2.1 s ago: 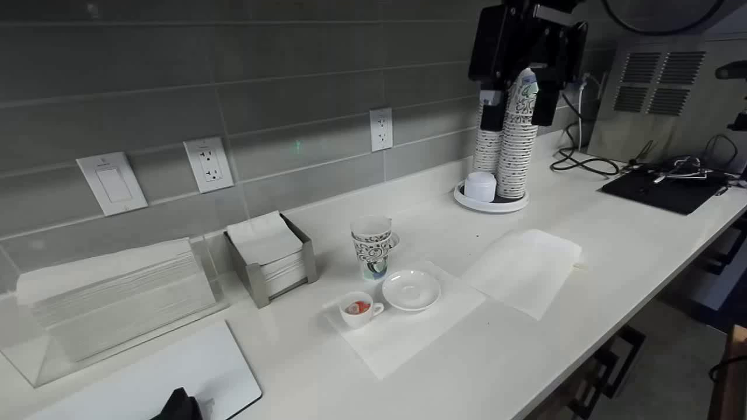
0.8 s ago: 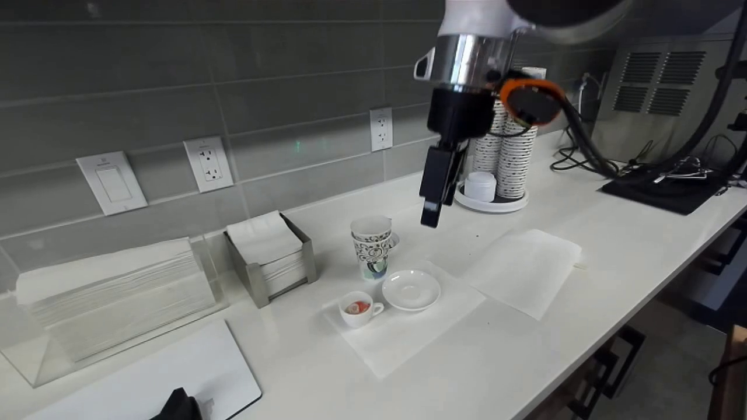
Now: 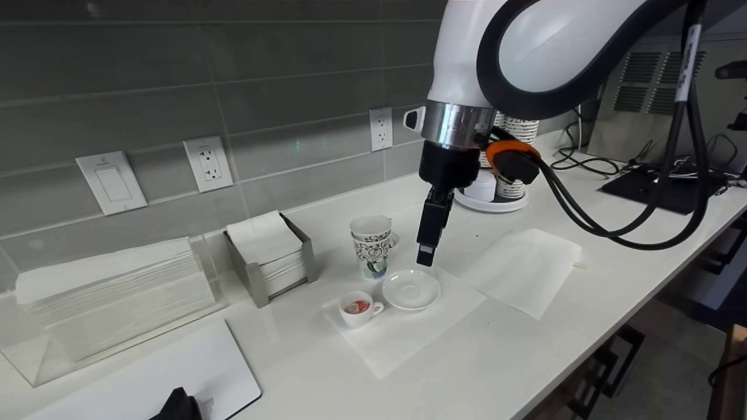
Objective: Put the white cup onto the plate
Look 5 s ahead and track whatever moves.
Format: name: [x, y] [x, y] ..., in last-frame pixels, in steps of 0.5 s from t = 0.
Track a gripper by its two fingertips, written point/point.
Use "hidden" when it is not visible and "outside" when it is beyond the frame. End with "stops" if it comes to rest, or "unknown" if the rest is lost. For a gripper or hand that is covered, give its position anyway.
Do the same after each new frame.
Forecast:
white espresso cup: [357, 309] [357, 309] [357, 309] [355, 306] [353, 302] [349, 299] [369, 294] [384, 284] hidden hidden hidden
small creamer pod with red lid: [357, 309] [357, 309] [357, 309] [355, 306] [353, 303] [350, 300] [369, 297] hidden hidden hidden hidden
gripper: [434, 237]/[425, 263] [412, 259]/[404, 290] [391, 278]/[383, 312] [376, 289]/[369, 316] [371, 308]/[369, 316] [368, 306]/[368, 311] [391, 296]/[390, 301] [412, 270]/[413, 276] [409, 274]/[411, 279] [404, 261]/[407, 267] [404, 248]/[407, 253]

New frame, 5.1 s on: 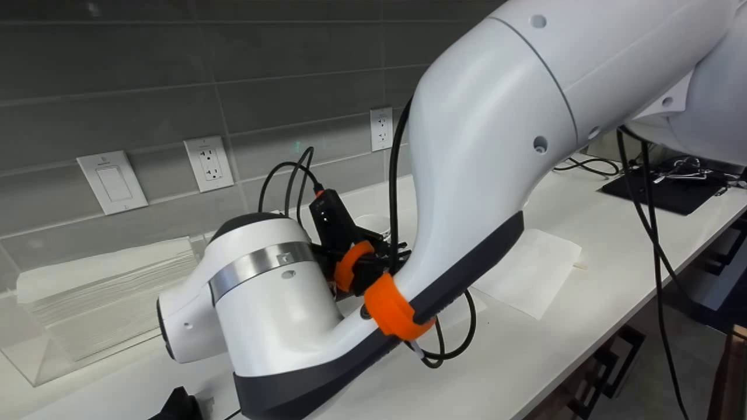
white espresso cup: hidden hidden hidden hidden [377, 264] [385, 230] [376, 237] [408, 251] [411, 253] [407, 252] [408, 267]
gripper: [403, 247]/[406, 252] [398, 238]/[401, 243] [399, 262]/[402, 268] [387, 298]/[387, 304] [408, 235]/[407, 241] [408, 218]/[406, 222] [400, 239]/[396, 242] [431, 262]/[428, 265] [433, 260]/[430, 263] [428, 261]/[425, 264] [426, 281]/[423, 284]

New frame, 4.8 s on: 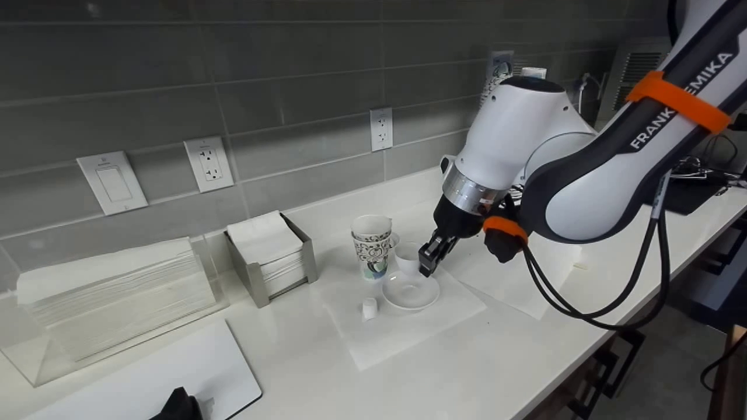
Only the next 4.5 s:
white espresso cup: [409, 258] [408, 280] stops
gripper: [427, 271]/[424, 273] [427, 293]/[424, 295] [431, 288]/[428, 290] [430, 290]/[427, 293] [428, 291]/[426, 293] [426, 294]/[424, 296] [429, 293]/[426, 295] [431, 290]/[423, 298] [446, 287]/[428, 308] [463, 245]/[438, 270]

